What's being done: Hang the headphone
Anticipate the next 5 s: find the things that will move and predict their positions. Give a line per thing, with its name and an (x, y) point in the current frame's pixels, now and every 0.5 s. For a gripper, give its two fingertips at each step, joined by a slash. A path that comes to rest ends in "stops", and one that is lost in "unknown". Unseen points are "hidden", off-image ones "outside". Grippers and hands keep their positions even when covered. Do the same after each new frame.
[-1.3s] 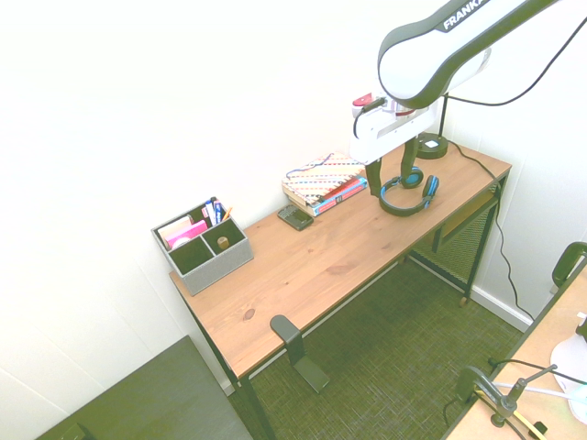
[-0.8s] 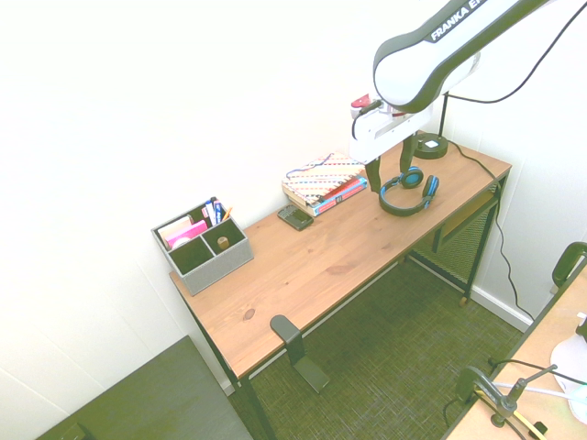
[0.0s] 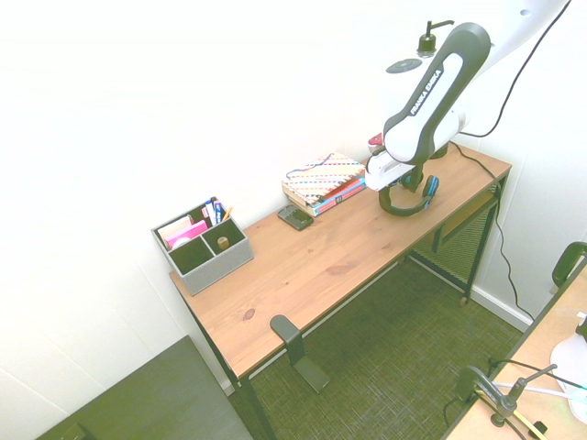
black and blue headphones: (409, 192) (409, 192) (410, 191) (399, 186) (382, 179) (366, 194) (363, 291) (363, 342) (349, 360) (340, 369) (338, 363)
robot gripper: (386, 206)/(412, 192) (381, 213)/(401, 202) (381, 210)/(390, 204) (370, 203)/(374, 200) (349, 196)/(353, 193) (329, 214)/(334, 211) (324, 317)/(330, 314) (328, 362)/(334, 358) (314, 382)/(320, 378) (304, 390)/(309, 386) (297, 380)/(308, 373)

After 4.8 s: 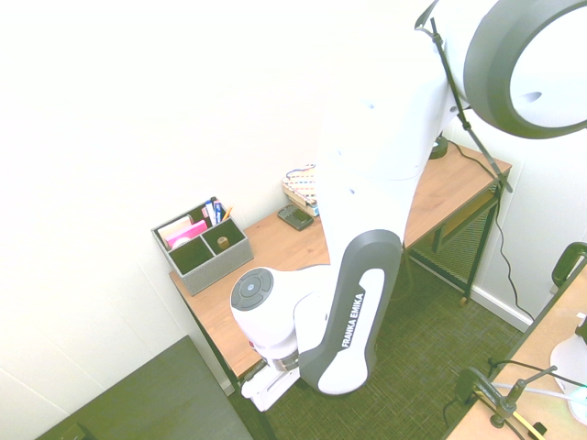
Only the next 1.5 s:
black and blue headphones: (337, 365) (329, 367) (297, 386) (301, 384)
robot gripper: (299, 381)/(305, 378) (293, 378)/(313, 365) (286, 358)/(317, 335) (284, 297)/(312, 273)

